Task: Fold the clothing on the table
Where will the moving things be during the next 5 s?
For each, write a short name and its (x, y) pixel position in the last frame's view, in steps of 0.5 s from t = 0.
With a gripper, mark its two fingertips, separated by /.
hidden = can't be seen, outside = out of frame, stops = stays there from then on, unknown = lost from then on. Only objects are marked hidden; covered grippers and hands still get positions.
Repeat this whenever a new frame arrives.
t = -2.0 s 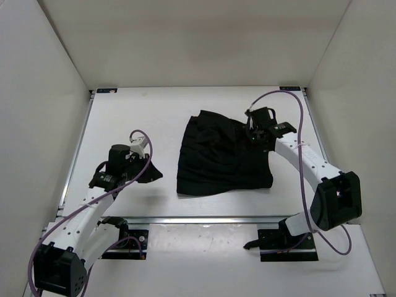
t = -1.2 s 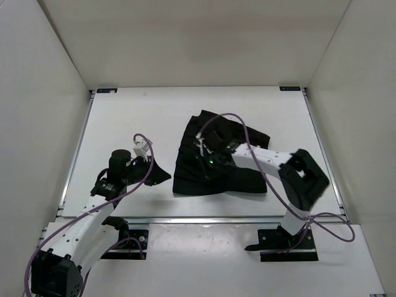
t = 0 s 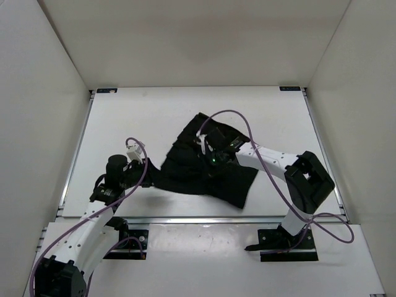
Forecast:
black pleated skirt: (210, 163) (188, 153) (179, 149) (179, 149) (182, 147) (180, 138) (176, 135) (174, 137) (182, 127) (195, 123) (195, 136)
robot's left gripper: (164, 176)/(168, 176) (151, 175)/(166, 172) (141, 189)/(156, 181) (143, 191)/(154, 185) (155, 178)/(156, 178) (164, 110)/(165, 109) (155, 146)/(156, 146) (149, 148)/(150, 147) (141, 115)/(142, 114) (142, 88)/(143, 87) (151, 75)/(151, 74)
robot's right gripper: (204, 178)/(204, 178) (177, 145)/(187, 141) (217, 176)/(231, 177) (215, 178)/(227, 180) (215, 178)/(227, 180) (219, 179)/(227, 184) (194, 177)/(200, 182) (187, 177)/(187, 177) (224, 115)/(224, 115) (240, 92)/(240, 92) (247, 80)/(247, 80)

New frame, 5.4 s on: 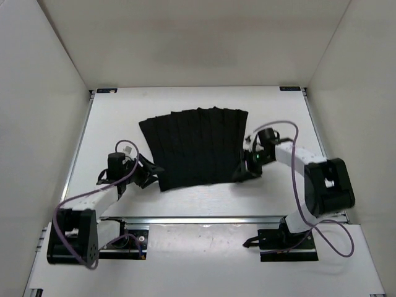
black pleated skirt: (196, 147) (198, 155) (198, 155) (198, 155) (201, 152) (206, 167) (206, 163) (206, 158) stops
robot's left gripper: (157, 177)/(163, 168) (154, 189)/(164, 181) (158, 197)/(169, 190) (164, 196)/(164, 195) (160, 177)/(161, 176) (157, 177)/(158, 177) (161, 165)/(162, 164) (155, 131)/(164, 124) (150, 172)/(161, 165) (161, 172)/(162, 171) (162, 170)/(162, 170)
robot's right gripper: (233, 177)/(240, 179) (238, 177)/(249, 178) (240, 186)/(251, 188) (238, 188)/(238, 188) (245, 173)/(245, 173) (253, 181)/(253, 181) (249, 164)/(249, 164) (243, 131)/(252, 135) (251, 159)/(263, 164) (248, 174)/(259, 181) (252, 174)/(252, 174)

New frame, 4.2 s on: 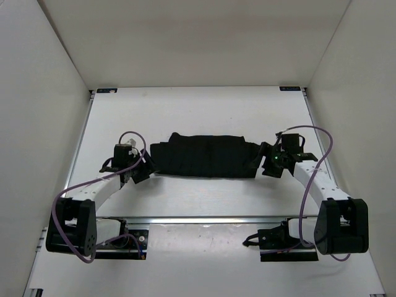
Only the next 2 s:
robot's left gripper: (149, 176)/(160, 168) (162, 170)/(162, 170) (169, 170)/(169, 170) (190, 165)/(190, 165) (189, 164)/(189, 164)
robot's right gripper: (250, 166)/(261, 172) (248, 173)/(258, 181) (259, 169)/(259, 169) (241, 134)/(241, 134) (195, 147)/(195, 147)

